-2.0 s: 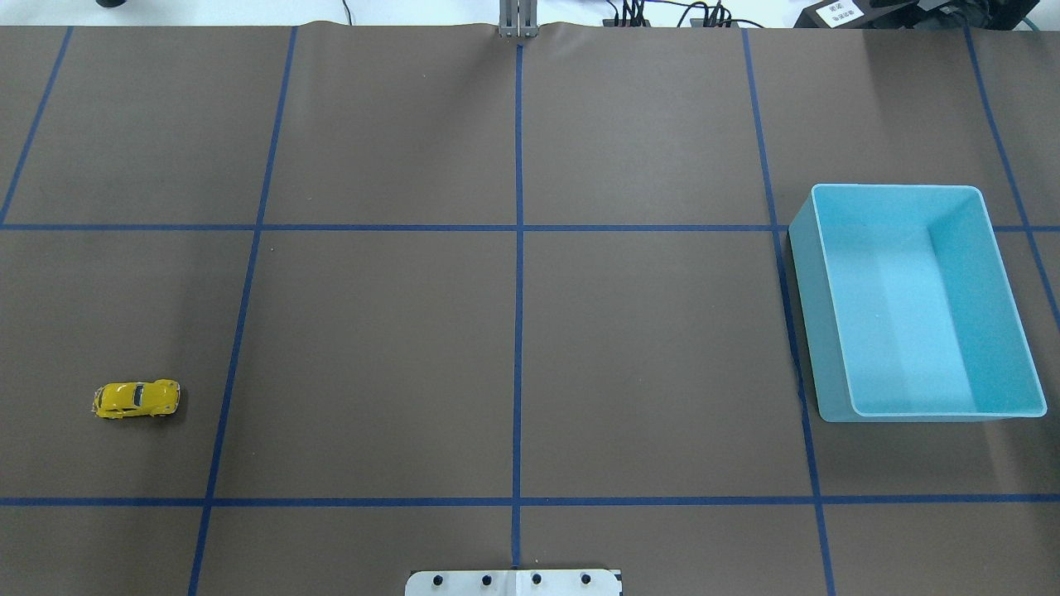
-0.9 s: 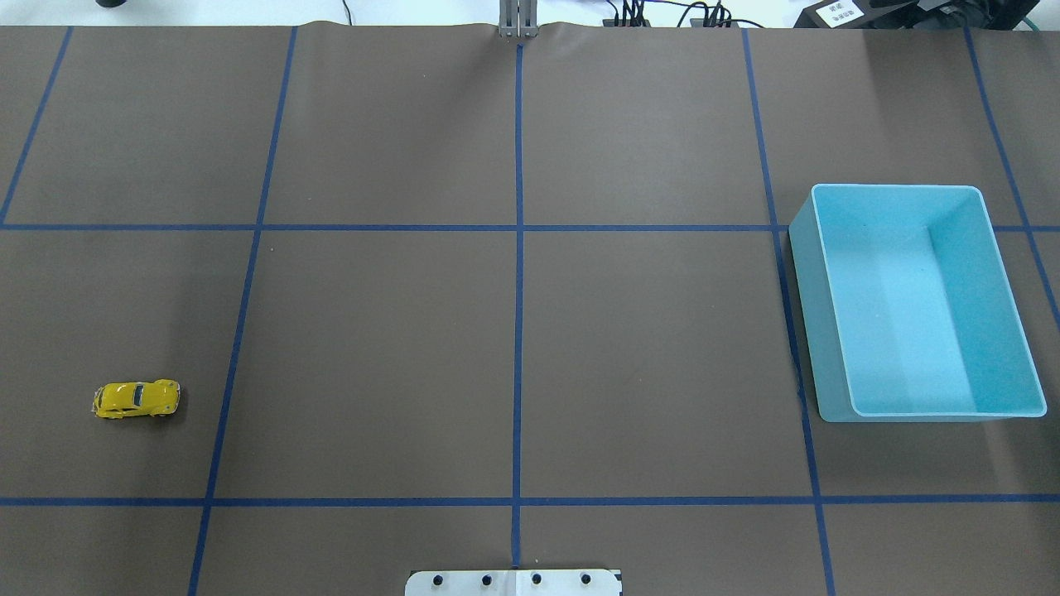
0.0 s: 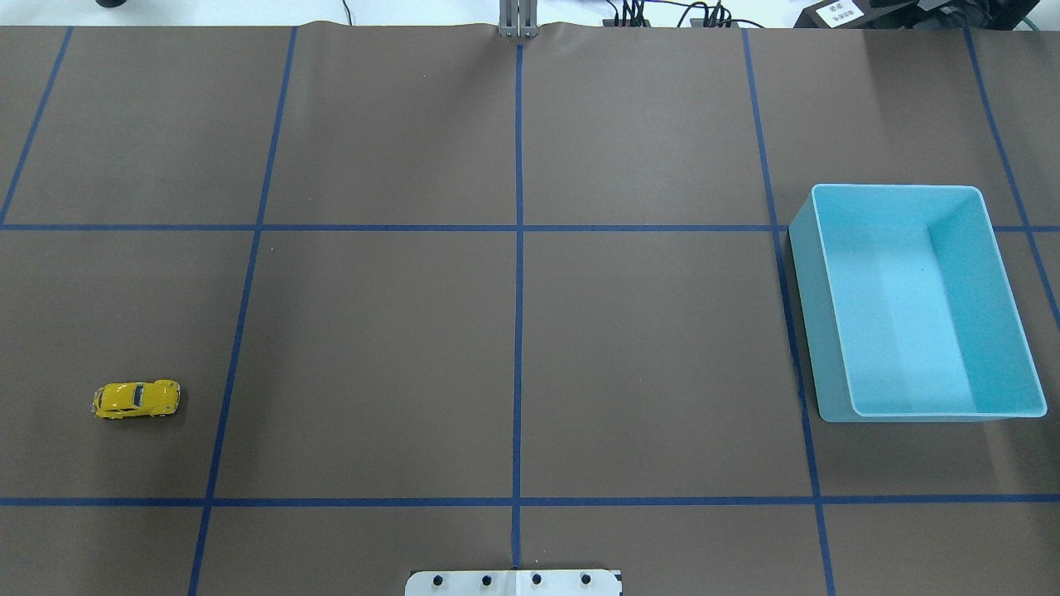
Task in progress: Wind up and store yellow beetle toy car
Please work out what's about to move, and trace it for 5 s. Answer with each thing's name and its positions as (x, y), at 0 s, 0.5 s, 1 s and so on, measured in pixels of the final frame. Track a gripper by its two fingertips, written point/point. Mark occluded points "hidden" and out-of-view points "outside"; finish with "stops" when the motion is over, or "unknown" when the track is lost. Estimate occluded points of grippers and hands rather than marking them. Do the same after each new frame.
robot's left gripper: outside outside (4, 279)/(44, 333) (51, 305)/(66, 375) (75, 327)/(62, 400) (101, 337)/(77, 408) (124, 346)/(106, 413) (137, 355)/(121, 421) (145, 356)/(125, 420) stops

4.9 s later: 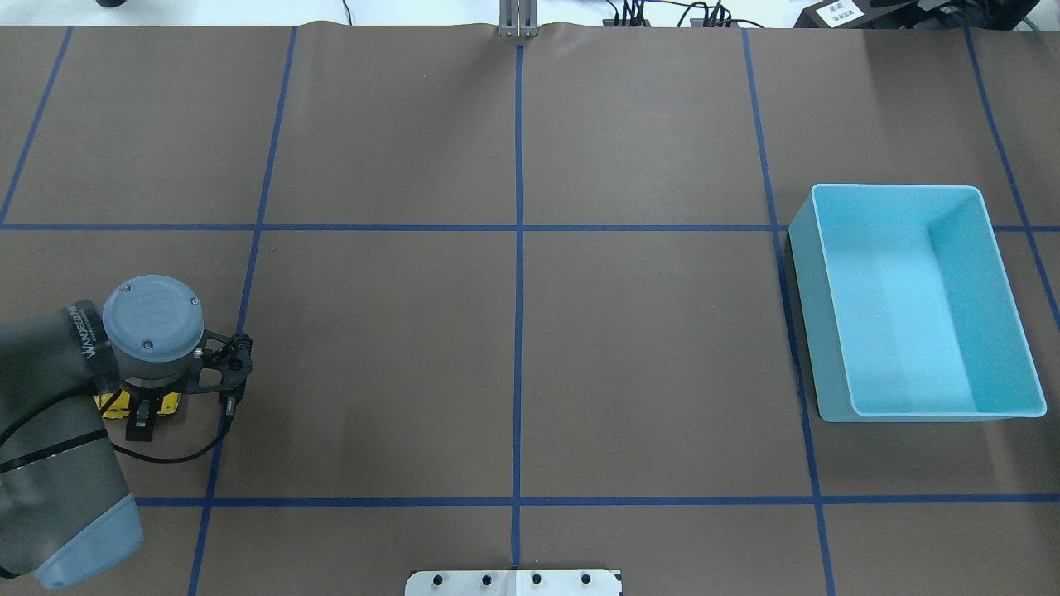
yellow beetle toy car: (137, 399) (137, 399) (137, 399) (137, 399) (136, 400) (135, 401) (134, 402) (138, 400) (155, 386) (182, 347) (212, 310)
robot's left gripper: (146, 356)/(131, 420) (150, 356)/(136, 419) (146, 358)/(132, 421) (144, 362)/(130, 423) (146, 364)/(131, 424) (149, 373)/(136, 430) (147, 383)/(138, 423) (152, 383)/(143, 418) (164, 371)/(156, 407) (197, 330)/(191, 366) (222, 295)/(216, 329)

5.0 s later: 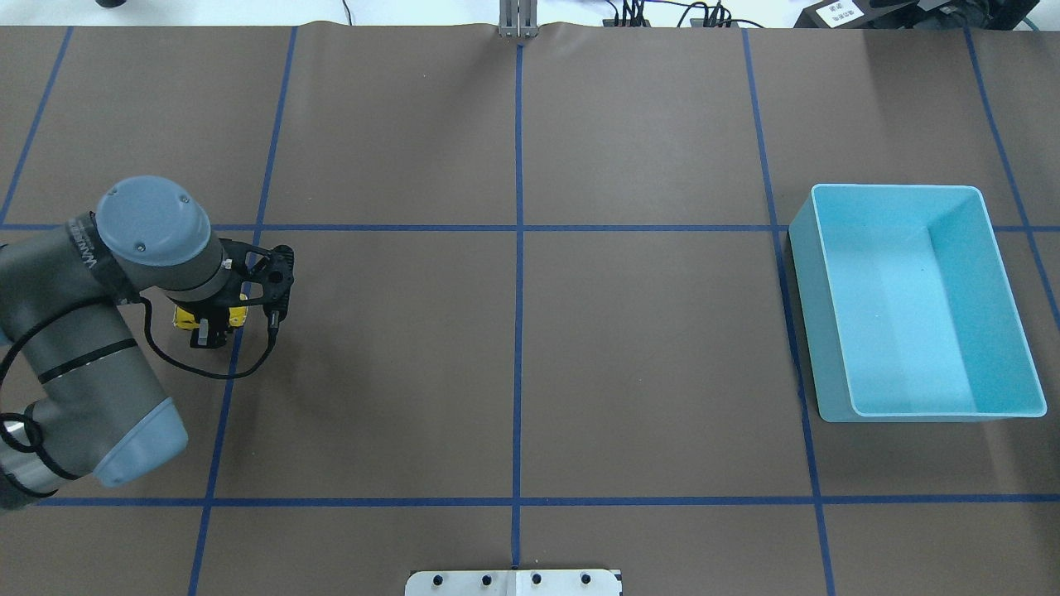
yellow beetle toy car: (212, 310) (232, 302) (241, 308) (250, 312) (257, 315) (260, 315) (260, 316) (259, 318) (256, 320) (251, 324) (242, 329)
robot's left gripper: (222, 295)/(216, 328) (243, 286)/(238, 318) (253, 293)/(249, 324) (264, 299)/(259, 330) (269, 300)/(263, 331) (271, 301)/(265, 331) (272, 301)/(265, 332) (271, 303)/(264, 334) (270, 305)/(262, 336) (264, 310)/(256, 340) (257, 315)/(248, 346)

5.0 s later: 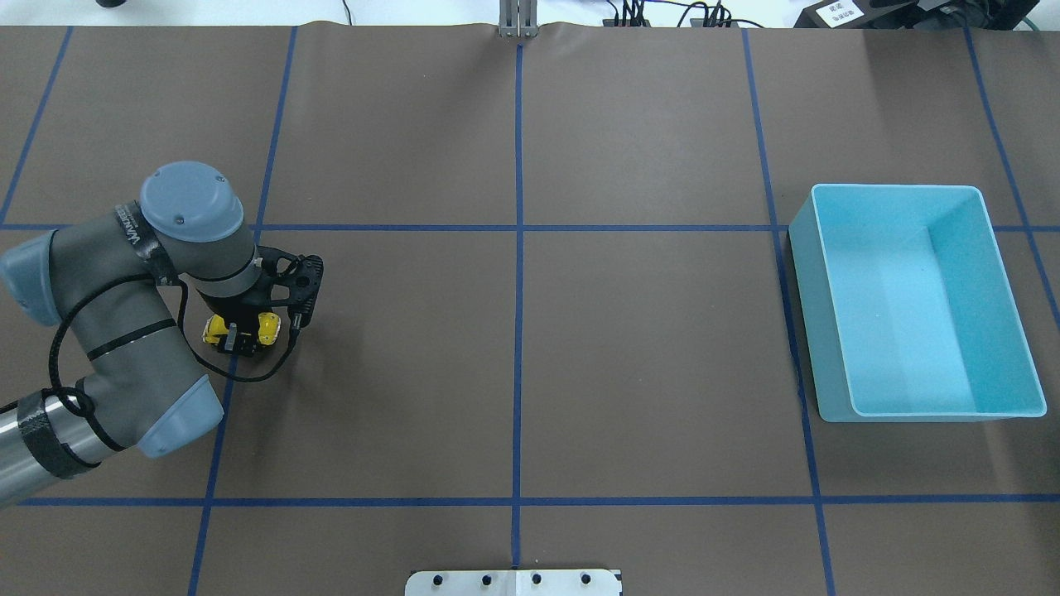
yellow beetle toy car: (242, 329) (233, 332) (225, 336) (218, 338) (211, 341) (203, 343) (197, 344) (195, 341) (206, 327) (217, 313) (229, 303)
robot's left gripper: (257, 315)/(248, 346) (249, 319)/(239, 350) (241, 322)/(231, 353) (235, 326)/(224, 356) (229, 331)/(218, 361) (223, 332)/(211, 363) (215, 331)/(202, 362) (209, 333)/(196, 364) (210, 329)/(197, 360) (222, 299)/(215, 332) (259, 281)/(256, 312)

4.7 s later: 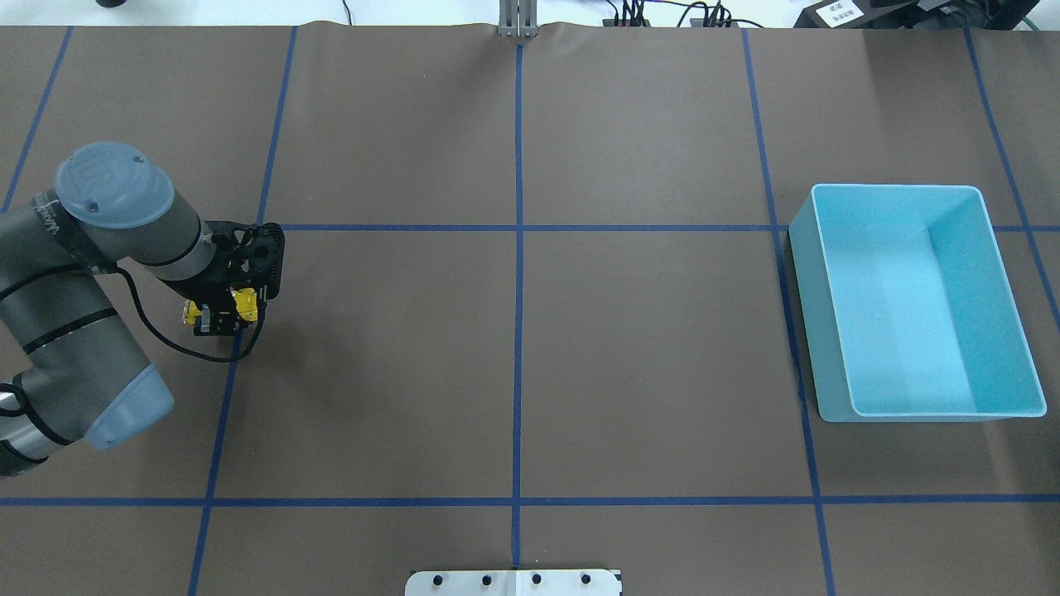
yellow beetle toy car: (222, 306) (234, 300) (246, 293) (256, 287) (260, 287) (262, 289) (260, 290) (253, 294) (244, 299) (238, 302) (234, 305)
robot's left gripper: (240, 290)/(235, 322) (264, 277)/(261, 308) (265, 276)/(260, 307) (271, 272)/(267, 303) (276, 271)/(271, 302) (276, 273)/(271, 303) (275, 274)/(270, 305) (267, 278)/(261, 308) (260, 284)/(253, 314) (255, 288)/(248, 318) (251, 289)/(243, 319)

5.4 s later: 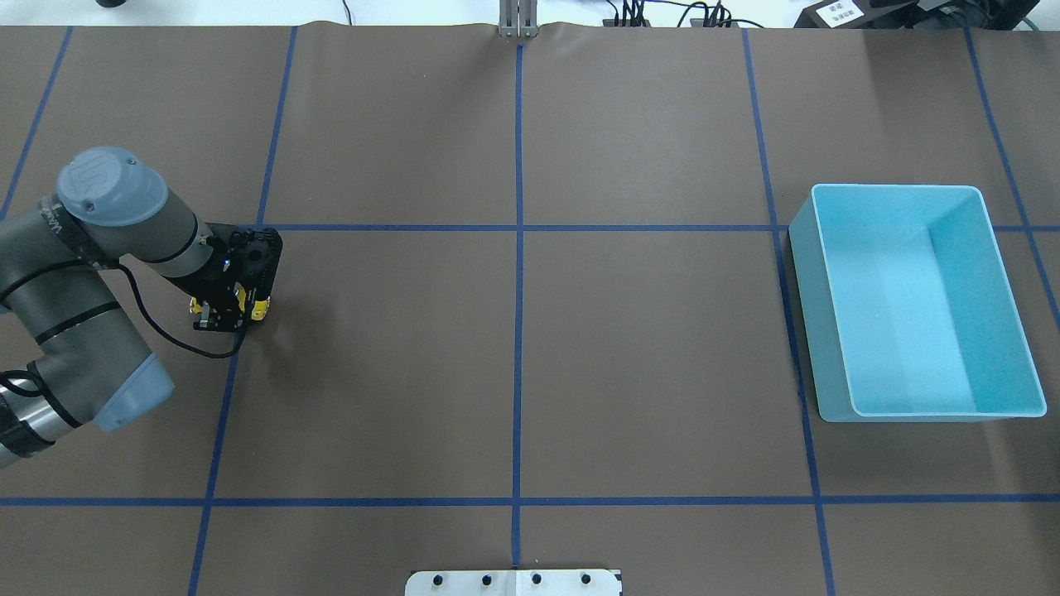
yellow beetle toy car: (230, 305) (226, 306) (222, 306) (215, 306) (209, 308) (221, 309) (242, 311) (417, 337) (593, 363) (694, 377) (724, 381)
robot's left gripper: (247, 290)/(238, 320) (243, 290)/(234, 320) (239, 291)/(231, 321) (233, 291)/(224, 321) (225, 292)/(216, 322) (220, 292)/(209, 322) (220, 276)/(201, 330) (217, 270)/(198, 325) (215, 267)/(196, 323) (212, 263)/(194, 319) (166, 221)/(158, 279)

